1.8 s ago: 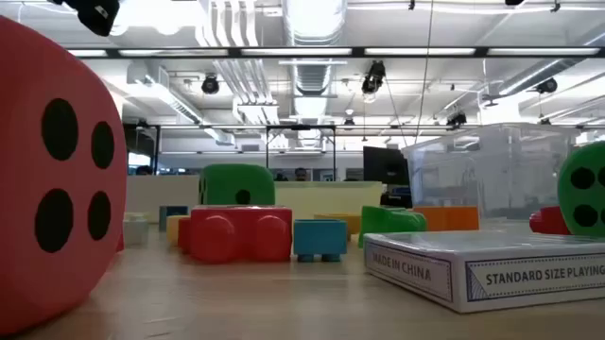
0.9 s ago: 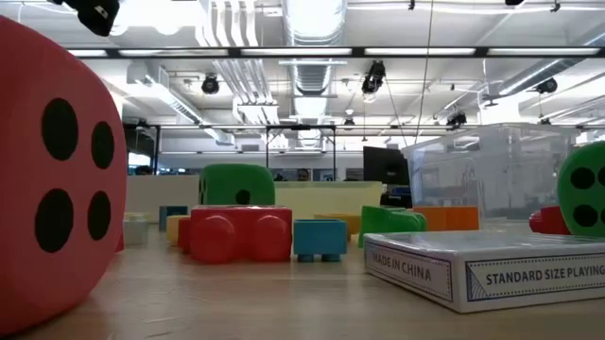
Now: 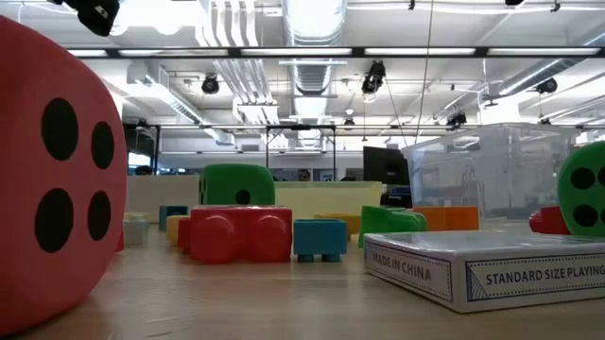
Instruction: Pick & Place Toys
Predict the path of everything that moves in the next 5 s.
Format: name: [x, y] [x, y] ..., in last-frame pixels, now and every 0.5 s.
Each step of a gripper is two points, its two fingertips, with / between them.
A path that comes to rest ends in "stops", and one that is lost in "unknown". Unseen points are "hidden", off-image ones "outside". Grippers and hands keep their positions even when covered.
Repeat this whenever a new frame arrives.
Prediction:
green foam die: [237, 199] [237, 199] [237, 199] [237, 199] [237, 199] [237, 199] [237, 199] [243, 199] [250, 198] [259, 175] [268, 147]
robot's left gripper: outside outside outside outside [209, 55]/[212, 45] [211, 125]/[228, 92] [216, 170]/[234, 141] [226, 193]/[241, 164] [232, 202]/[241, 174] [232, 196]/[237, 180] [246, 142]/[251, 124]

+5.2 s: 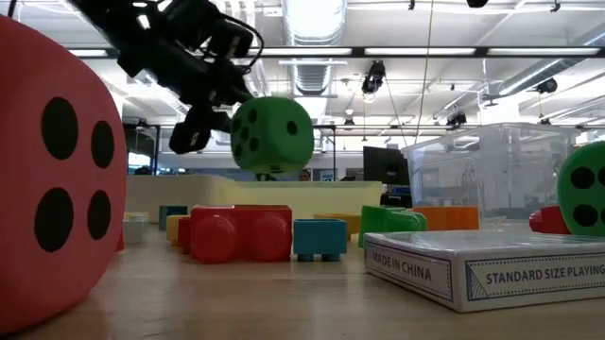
green foam die: [272, 136] [271, 143] [271, 168] [267, 182] [265, 187] [263, 192] [261, 196] [259, 197] [257, 199] stops
robot's left gripper: [254, 136]/[263, 119] [253, 137]/[264, 128] [255, 159]/[267, 150] [250, 174]/[261, 166] [245, 180]/[257, 172] [246, 184]/[258, 177] [241, 187]/[264, 173] [241, 169]/[270, 147] [191, 154]/[216, 135] [165, 181]/[183, 177] [162, 207]/[178, 208]

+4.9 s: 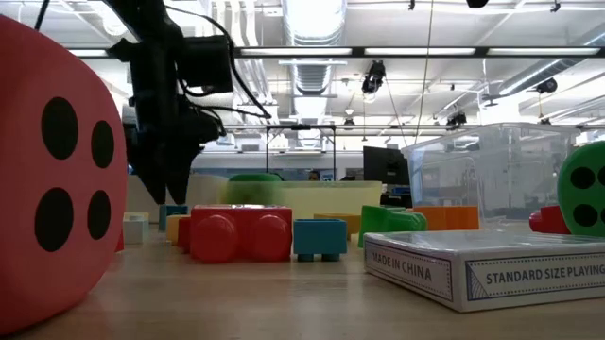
small blue toy block: [173, 218] [173, 218] [175, 207] [219, 132] [263, 57] [287, 11] hidden hidden hidden hidden hidden
robot's left gripper: [162, 204]/[179, 204] [168, 220]/[181, 223] [172, 220]/[176, 221] [199, 153]/[206, 148] [289, 31]/[291, 18] [293, 18]/[295, 7] outside outside outside outside outside

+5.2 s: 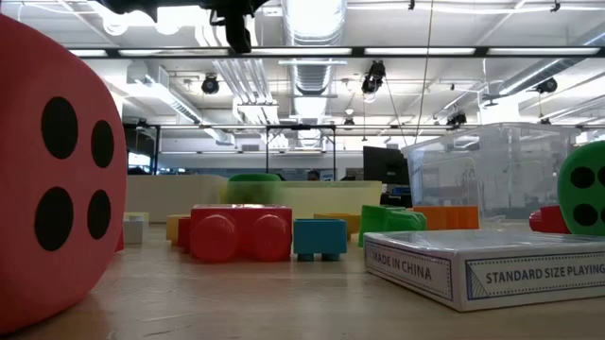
small blue toy block: hidden hidden hidden hidden hidden hidden hidden hidden [432, 65] [462, 113] [443, 126]
robot's left gripper: outside outside outside outside outside outside outside outside [233, 4]/outside stops
robot's right gripper: outside outside outside outside outside outside outside outside [432, 69]/[442, 73] [469, 128]/[479, 128] [449, 141]/[460, 146]

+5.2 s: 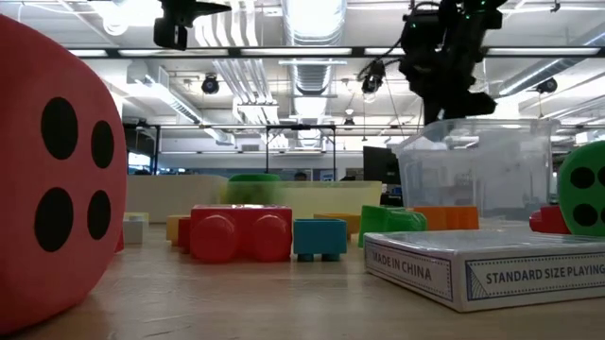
small blue toy block: [436, 131] [441, 136] [447, 146] [455, 165] [463, 184] [470, 197] [472, 202] [472, 204] [472, 206] stops
robot's left gripper: [232, 7]/outside [232, 7]/outside [232, 7]/outside [230, 12]/outside [228, 17]/outside [229, 17]/outside [229, 17]/outside [229, 17]/outside [229, 17]/outside [229, 17]/outside [225, 25]/outside
robot's right gripper: [425, 129]/[436, 136] [435, 115]/[441, 120] [446, 145]/[444, 147] [460, 167]/[457, 168] [463, 188]/[462, 188] [469, 200]/[470, 200] [471, 203]/[471, 203] [471, 203]/[471, 203] [471, 203]/[471, 203] [463, 192]/[465, 193] [465, 121]/[480, 129]

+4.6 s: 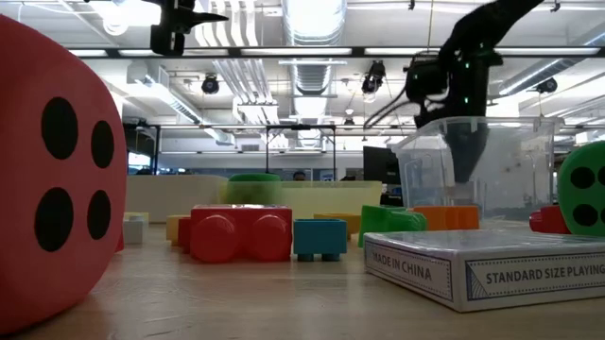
clear plastic bin: [476, 173] [476, 173] [476, 173] [474, 173] [466, 175] stops
robot's left gripper: [229, 17]/outside [224, 25]/outside [224, 26]/outside [224, 27]/outside [224, 27]/outside [222, 32]/outside [221, 34]/outside [220, 35]/[227, 0] [219, 33]/outside stops
robot's right gripper: [458, 179]/[462, 181] [465, 105]/[480, 115] [544, 50]/[534, 78] [572, 116]/[559, 122] [526, 134]/[526, 134] [539, 119]/[539, 119] outside [598, 152]/[591, 158] [589, 185]/outside [600, 177]/[595, 175] [566, 148]/[573, 152]

